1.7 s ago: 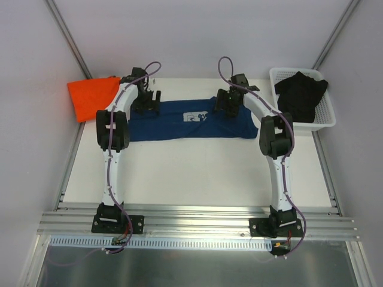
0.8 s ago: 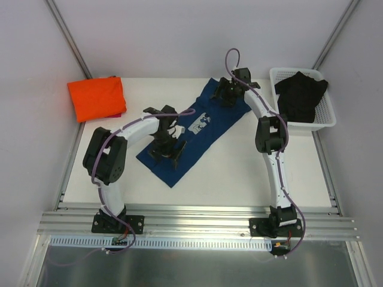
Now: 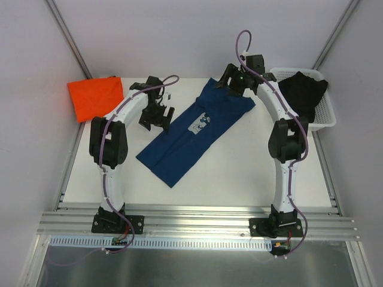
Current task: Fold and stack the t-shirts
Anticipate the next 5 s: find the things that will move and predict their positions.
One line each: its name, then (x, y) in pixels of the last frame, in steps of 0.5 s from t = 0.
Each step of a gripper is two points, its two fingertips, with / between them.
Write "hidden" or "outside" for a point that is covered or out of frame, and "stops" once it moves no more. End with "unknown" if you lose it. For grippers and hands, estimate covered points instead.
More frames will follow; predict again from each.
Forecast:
navy blue t-shirt: (194, 132) (194, 132) (194, 132) (192, 134) (192, 136) (190, 136) (189, 136) (188, 136) (188, 136) (192, 139) (195, 141)
robot's left gripper: (151, 130)/(168, 134) (150, 130)/(166, 132) (149, 149)/(164, 150) (153, 173)/(167, 173) (164, 186)/(177, 191) (165, 177)/(178, 184) (165, 160)/(178, 166) (169, 161)/(182, 164) (172, 166)/(185, 167) (180, 173)/(193, 175) (186, 172)/(201, 176)
robot's right gripper: (215, 88)/(226, 94) (222, 100)/(233, 106) (220, 106)/(231, 112) (211, 101)/(222, 106) (203, 99)/(213, 104) (201, 98)/(211, 103) (207, 96)/(218, 101) (196, 108)/(207, 113) (198, 108)/(208, 113) (206, 103)/(216, 109) (206, 103)/(216, 108)

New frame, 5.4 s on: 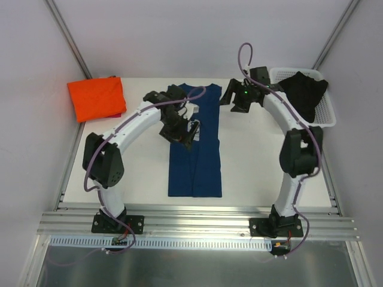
navy blue t-shirt: (195, 141) (195, 141) (195, 141) (195, 141) (195, 141) (195, 141) (195, 141) (195, 141) (195, 140) (195, 137) (195, 128)
robot's left gripper: (174, 143)/(190, 150) (153, 179)/(165, 181) (158, 187)/(170, 187) (164, 192)/(174, 189) (167, 191)/(176, 188) (167, 193)/(176, 189) (171, 191)/(177, 189) (170, 193)/(174, 192) (172, 191)/(173, 191) (173, 183)/(174, 183) (170, 159)/(171, 159)
robot's right gripper: (219, 105)/(231, 111) (230, 181)/(241, 183) (226, 189)/(234, 191) (216, 190)/(225, 191) (215, 192)/(223, 194) (215, 193)/(222, 194) (212, 190)/(218, 192) (214, 190)/(217, 191) (217, 190)/(217, 190) (214, 176)/(214, 176) (215, 152)/(215, 152)

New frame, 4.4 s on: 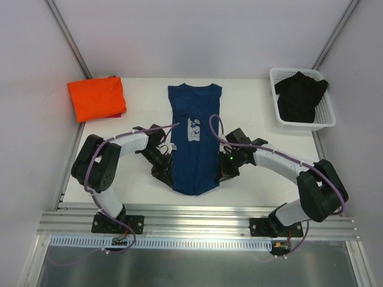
navy blue t-shirt: (195, 139) (195, 129) (195, 121) (195, 119) (196, 117) stops
robot's left gripper: (173, 185)/(173, 185) (172, 163)/(173, 163) (171, 134)/(172, 134) (172, 124)/(173, 124) (172, 118)/(172, 118) (171, 116)/(172, 116) (160, 112)/(176, 113) (155, 107)/(172, 107) (165, 121)/(176, 120) (167, 123)/(179, 121) (171, 124)/(183, 124)
robot's right gripper: (215, 181)/(215, 181) (214, 155)/(214, 155) (219, 141)/(219, 141) (214, 119)/(214, 119) (217, 117)/(217, 117) (217, 117)/(217, 117) (213, 115)/(224, 116) (205, 115)/(217, 116) (202, 122)/(212, 125) (200, 116)/(210, 118) (206, 104)/(216, 106)

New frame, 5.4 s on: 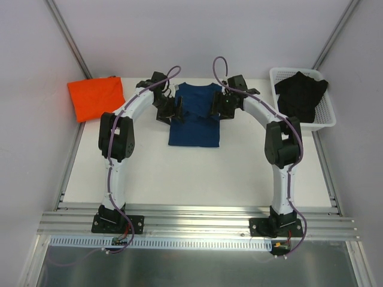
robot's left gripper: (171, 124)/(184, 123) (171, 122)/(183, 122) (170, 124)/(183, 123) (170, 127)/(182, 126) (170, 125)/(183, 124) (170, 125)/(183, 124) (170, 125)/(183, 124) (172, 118)/(185, 117) (176, 116)/(187, 115) (176, 112)/(188, 111) (175, 100)/(187, 100)
robot's right gripper: (208, 116)/(218, 118) (202, 120)/(212, 122) (203, 106)/(213, 108) (204, 103)/(214, 105) (204, 114)/(215, 117) (201, 121)/(212, 124) (200, 109)/(211, 111) (204, 104)/(215, 106) (207, 100)/(218, 102) (199, 129)/(211, 132) (195, 135)/(206, 138)

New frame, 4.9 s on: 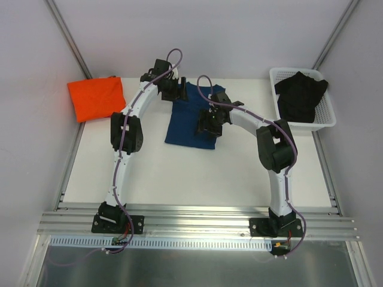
robot's left gripper: (175, 101)/(188, 100) (162, 115)/(175, 114) (162, 133)/(173, 130) (165, 140)/(175, 137) (165, 142)/(175, 139) (164, 142)/(174, 139) (168, 143)/(171, 142) (170, 144)/(171, 144) (171, 146)/(172, 146) (171, 126)/(172, 126) (175, 110)/(175, 110)
robot's right gripper: (195, 135)/(206, 138) (204, 133)/(215, 136) (213, 141)/(223, 144) (212, 147)/(220, 150) (210, 148)/(218, 151) (208, 147)/(216, 150) (208, 146)/(212, 147) (210, 147)/(210, 148) (219, 143)/(219, 143) (221, 131)/(221, 131) (219, 111)/(220, 111)

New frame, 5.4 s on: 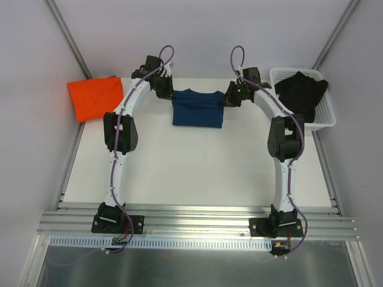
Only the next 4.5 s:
navy blue t-shirt: (198, 109) (199, 98) (199, 109) (199, 120) stops
robot's left gripper: (174, 99)/(175, 99) (175, 85)/(176, 85) (172, 103)/(173, 103) (167, 114)/(168, 114) (172, 110)/(172, 110) (176, 106)/(177, 106) (170, 105)/(179, 103) (176, 98)/(181, 97) (183, 107)/(187, 106) (183, 118)/(188, 117)
robot's right gripper: (220, 105)/(220, 105) (220, 93)/(220, 93) (222, 111)/(222, 111) (224, 121)/(224, 121) (227, 116)/(227, 117) (224, 112)/(224, 113) (223, 108)/(229, 111) (220, 102)/(227, 105) (210, 107)/(217, 110) (213, 105)/(219, 108)

